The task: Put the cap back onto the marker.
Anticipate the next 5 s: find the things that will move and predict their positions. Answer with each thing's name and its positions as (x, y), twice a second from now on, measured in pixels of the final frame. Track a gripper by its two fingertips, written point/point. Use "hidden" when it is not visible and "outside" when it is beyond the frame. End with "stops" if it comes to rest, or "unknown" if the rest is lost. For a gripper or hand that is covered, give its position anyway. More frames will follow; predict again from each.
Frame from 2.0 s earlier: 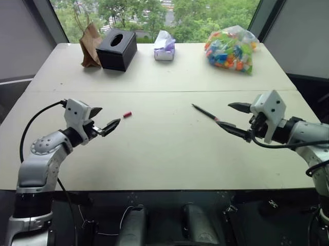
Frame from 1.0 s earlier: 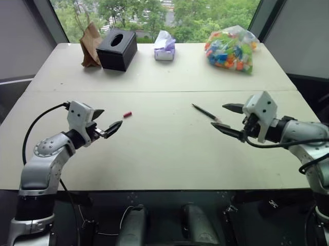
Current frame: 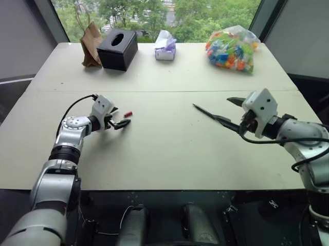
red marker cap: (127, 114) (127, 114) (129, 115) (131, 116) (139, 119) (137, 121) (140, 120) (143, 118) (150, 118) (152, 119) (154, 121)
black marker: (207, 114) (207, 114) (207, 114) (207, 114) (207, 114) (207, 114) (205, 115) (203, 116) (199, 116) (193, 118) (186, 120)
left gripper: (118, 108)/(131, 120) (122, 106)/(135, 118) (129, 110)/(135, 117) (134, 114)/(135, 117) (142, 117)/(143, 121) (140, 118)/(141, 123) (143, 118)/(144, 122) (147, 115)/(148, 120) (153, 116)/(153, 121) (155, 117)/(155, 122) (157, 119)/(158, 123)
right gripper: (226, 99)/(212, 115) (229, 99)/(214, 115) (229, 99)/(215, 115) (229, 99)/(215, 115) (214, 102)/(204, 115) (208, 107)/(198, 115) (206, 109)/(199, 116) (203, 113)/(200, 118) (198, 114)/(197, 118) (192, 116)/(191, 120) (186, 118)/(185, 122)

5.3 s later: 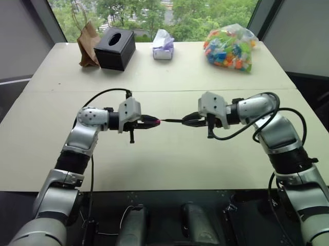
red marker cap: (155, 121) (155, 122) (155, 122) (155, 122) (157, 124) (158, 126) (156, 129) (155, 130) (153, 127) stops
black marker: (182, 121) (183, 122) (183, 123) (184, 124) (181, 125) (179, 127) (177, 129) (175, 129) (173, 127) stops
left gripper: (159, 119)/(159, 124) (159, 120)/(159, 124) (159, 120)/(159, 125) (159, 120)/(159, 125) (160, 122)/(160, 126) (161, 124)/(161, 128) (160, 126)/(160, 131) (159, 128)/(159, 132) (157, 125)/(158, 129) stops
right gripper: (182, 119)/(181, 124) (182, 120)/(182, 124) (182, 121)/(182, 125) (182, 121)/(182, 126) (181, 123)/(180, 127) (179, 125)/(179, 129) (177, 126)/(176, 131) (175, 127)/(175, 131) (173, 125)/(173, 129) stops

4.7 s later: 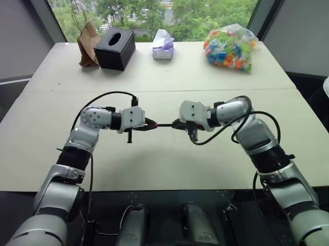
red marker cap: (153, 126) (154, 127) (154, 128) (154, 129) (154, 129) (155, 127) (157, 125) (156, 126) (162, 126) (210, 114) (259, 103)
black marker: (173, 125) (174, 127) (175, 128) (174, 128) (174, 128) (175, 126) (176, 125) (175, 125) (180, 126) (223, 120) (266, 115)
left gripper: (157, 124)/(157, 128) (158, 125)/(158, 129) (158, 125)/(158, 130) (158, 126)/(158, 131) (158, 126)/(158, 131) (159, 124)/(159, 129) (160, 123)/(160, 128) (160, 121)/(161, 128) (160, 112)/(163, 128) (160, 106)/(167, 123) (160, 99)/(172, 118)
right gripper: (172, 123)/(172, 127) (173, 125)/(173, 129) (174, 126)/(174, 130) (174, 126)/(173, 130) (174, 126)/(174, 130) (175, 124)/(174, 128) (175, 123)/(174, 127) (175, 123)/(174, 128) (181, 124)/(180, 128) (224, 119)/(222, 122) (267, 114)/(264, 115)

